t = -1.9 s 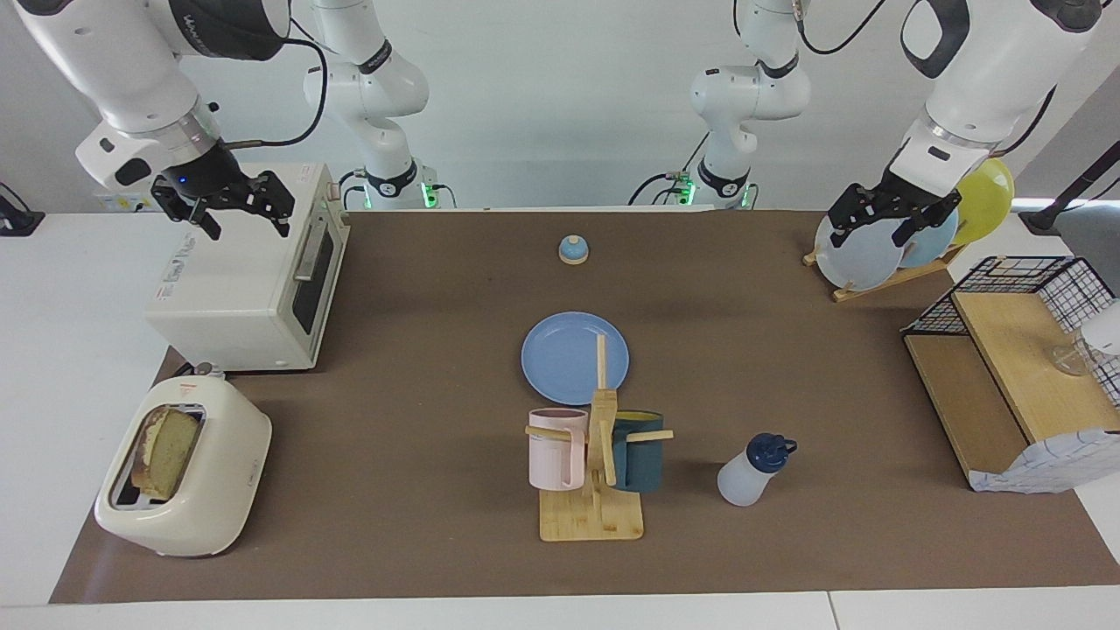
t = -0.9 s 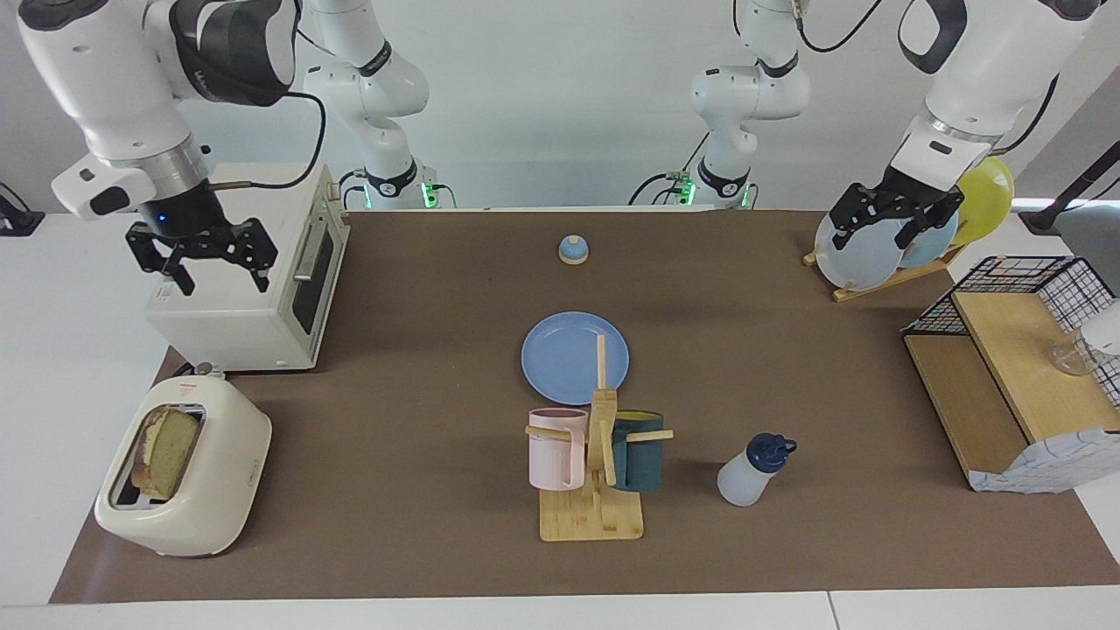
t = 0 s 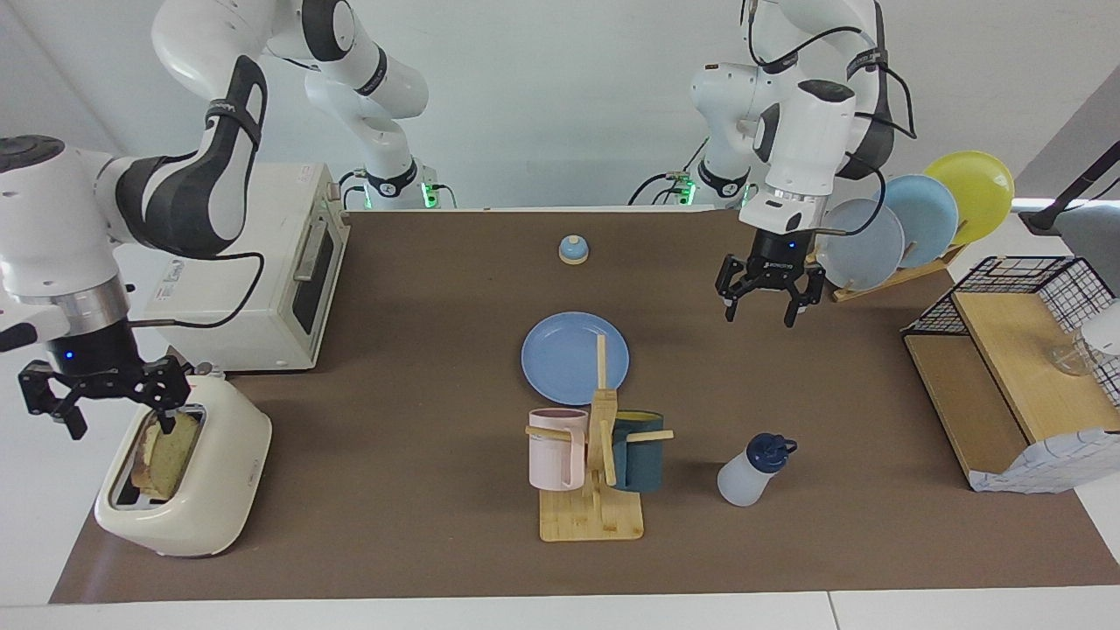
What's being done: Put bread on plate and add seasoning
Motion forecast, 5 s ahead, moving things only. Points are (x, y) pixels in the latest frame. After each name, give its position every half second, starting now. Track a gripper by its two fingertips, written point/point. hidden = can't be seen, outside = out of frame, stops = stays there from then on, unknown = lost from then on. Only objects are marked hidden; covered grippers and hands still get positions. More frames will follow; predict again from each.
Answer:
slice of bread: (165, 459) (165, 459) (166, 459) (169, 457) (271, 419) (394, 372) (517, 326) (579, 332) stops
seasoning bottle with blue cap: (753, 471) (753, 471) (753, 471) (753, 471) (753, 471) (753, 471) (753, 471) (753, 471) (753, 471) (769, 476) (779, 475)
robot's left gripper: (734, 319)/(788, 323) (714, 359)/(767, 366) (702, 395)/(751, 401) (702, 432)/(752, 431) (717, 455)/(770, 453) (719, 469)/(772, 467) (719, 478)/(772, 475) (721, 478)/(773, 474) (724, 480)/(772, 476) (750, 489)/(780, 485) (761, 494)/(789, 493)
robot's right gripper: (84, 435)/(167, 430) (124, 445)/(201, 440) (159, 444)/(194, 441) (160, 430)/(169, 429) (184, 327)/(191, 325) (413, 274)/(419, 272) (517, 290)/(522, 288) (576, 317)/(581, 316) (581, 321)/(585, 320) (587, 317)/(591, 316) (572, 321)/(576, 320)

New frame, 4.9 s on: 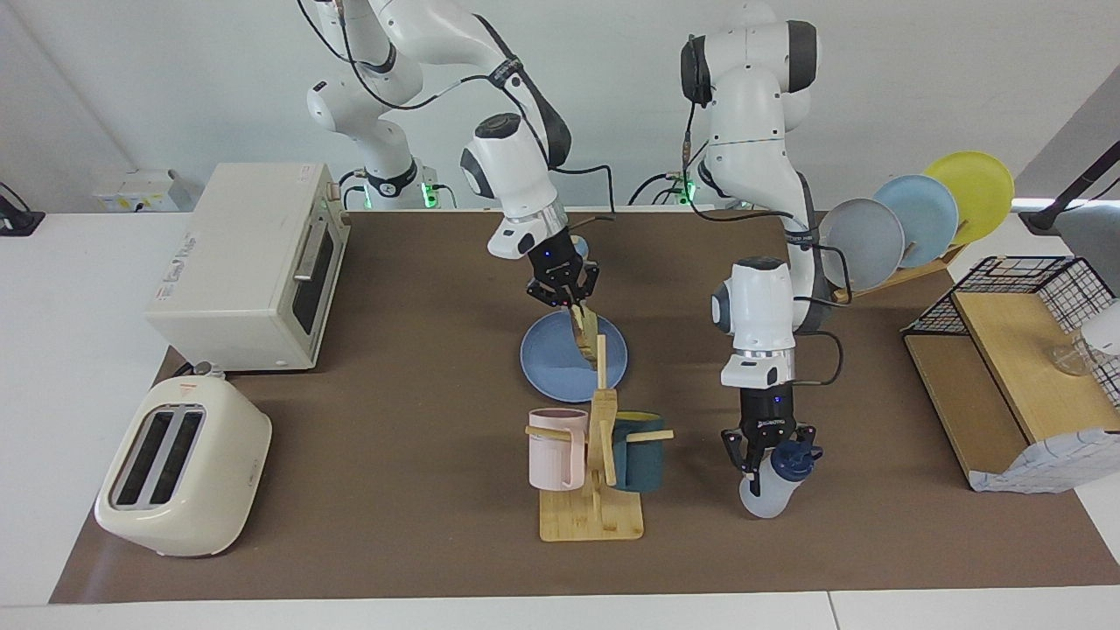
slice of bread: (586, 334) (576, 336) (564, 348) stops
seasoning bottle with blue cap: (777, 479) (787, 452) (790, 384) (763, 309) (724, 263) (702, 241) stops
robot's left gripper: (759, 494)/(787, 491) (772, 472)/(803, 475) (776, 384)/(803, 399) (762, 309)/(779, 329) (722, 255)/(731, 276) (700, 240)/(708, 261) stops
robot's right gripper: (575, 320)/(579, 318) (559, 327)/(574, 323) (538, 327)/(584, 316) (512, 323)/(564, 312) (413, 303)/(470, 296) (296, 232)/(360, 228) (275, 240)/(340, 238) (269, 239)/(334, 237) (251, 239)/(316, 239) (244, 239)/(309, 239) (245, 244)/(309, 245)

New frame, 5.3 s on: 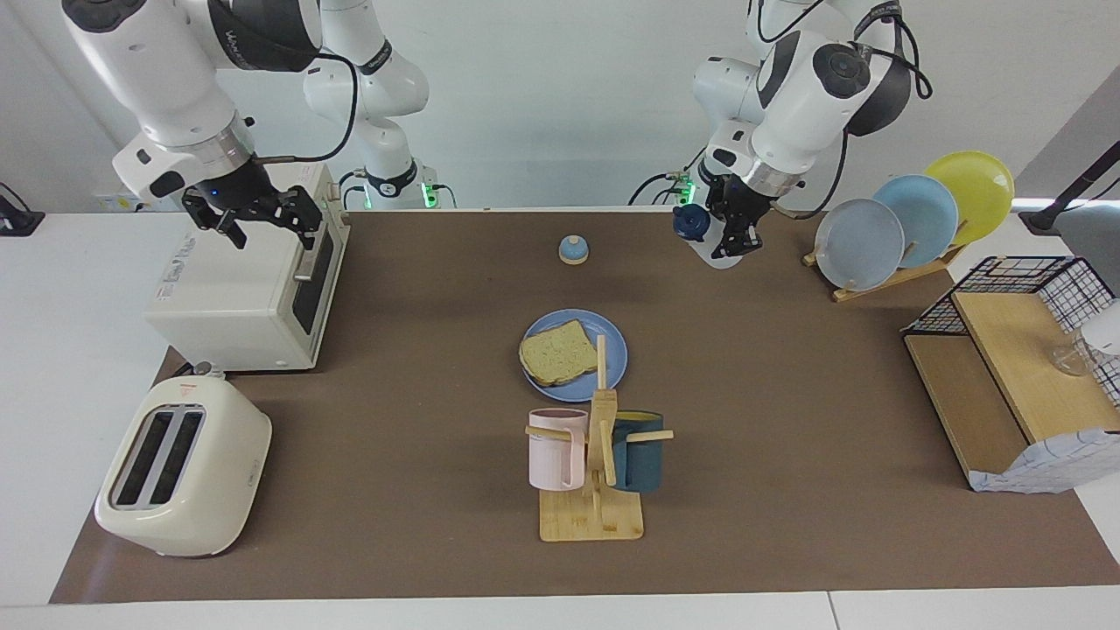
seasoning bottle with blue cap: (709, 236) (709, 236) (708, 236) (704, 235) (686, 229) stops
robot's left gripper: (709, 235)/(718, 256) (710, 235)/(718, 255) (710, 235)/(718, 256) (708, 235)/(717, 256) (688, 229)/(696, 249) stops
robot's right gripper: (245, 245)/(309, 246) (257, 245)/(320, 244) (390, 229)/(443, 208) (505, 208)/(560, 181) (622, 187)/(663, 167) (633, 196)/(655, 186) (637, 199)/(655, 190) (637, 202)/(652, 195) (643, 200)/(646, 198) (637, 204)/(640, 204) (573, 242)/(604, 234)

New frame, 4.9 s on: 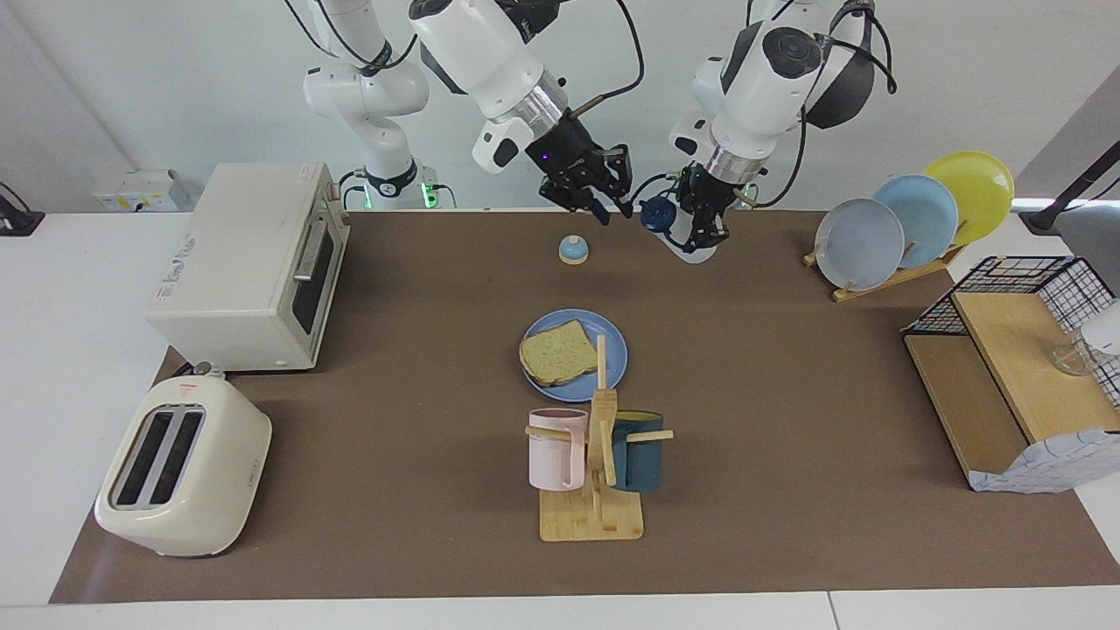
seasoning bottle with blue cap: (679, 229) (679, 231) (675, 249) (648, 273) (640, 291) (646, 305) (653, 307) (647, 305) (662, 322) (671, 335) (653, 330)
robot's left gripper: (681, 229)/(689, 250) (688, 237)/(697, 256) (683, 249)/(693, 266) (661, 279)/(668, 295) (653, 296)/(657, 310) (669, 299)/(671, 312) (678, 300)/(677, 313) (659, 293)/(656, 304) (696, 325)/(693, 337) (682, 326)/(677, 338) (672, 323)/(666, 335)
robot's right gripper: (599, 228)/(622, 221) (348, 291)/(404, 286) (246, 246)/(312, 246) (230, 238)/(295, 238) stops

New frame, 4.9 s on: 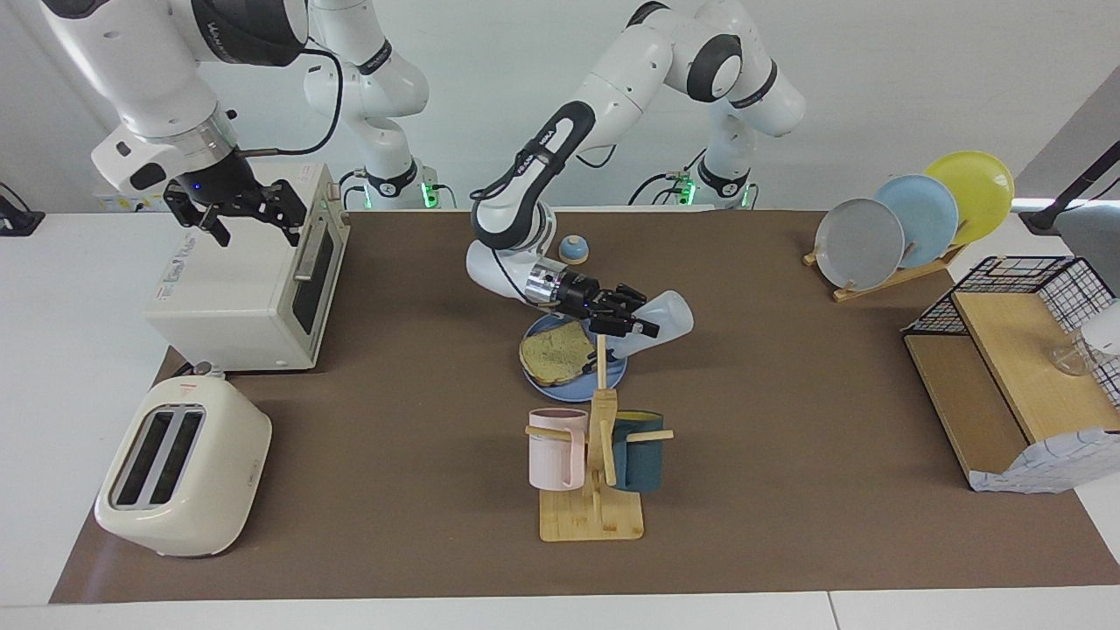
seasoning bottle with blue cap: (649, 327) (666, 339) (629, 320) (643, 325) (677, 339) (697, 352) (734, 373) (750, 412) (753, 426) (758, 451) (756, 454)
robot's left gripper: (666, 320)/(659, 332) (688, 333)/(682, 346) (648, 315)/(639, 327) (681, 330)/(675, 343) (697, 330)/(699, 343) (703, 347)/(719, 356) (729, 381)/(756, 388) (734, 421)/(763, 424) (734, 445)/(761, 448) (743, 463)/(769, 466) (737, 467)/(764, 470)

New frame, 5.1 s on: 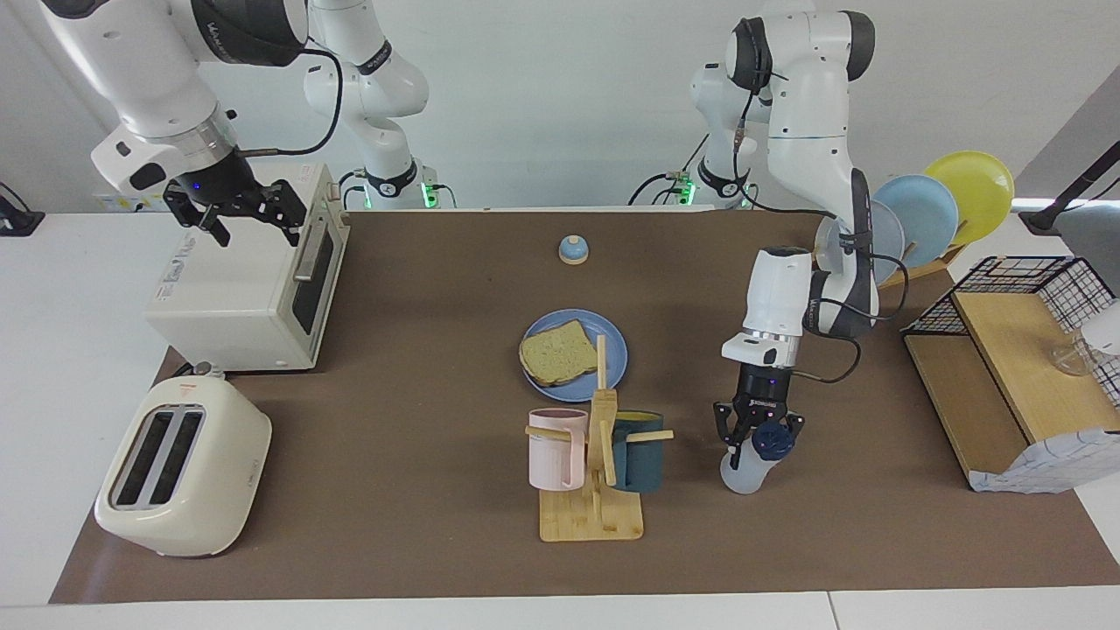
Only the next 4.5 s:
robot's left gripper: (738, 467)/(764, 471) (732, 464)/(774, 469) (731, 458)/(785, 465) (737, 415)/(790, 422) (700, 367)/(754, 372) (704, 329)/(762, 326) (777, 280)/(841, 284) (842, 263)/(908, 267) (865, 252)/(930, 254) (855, 212)/(916, 216)

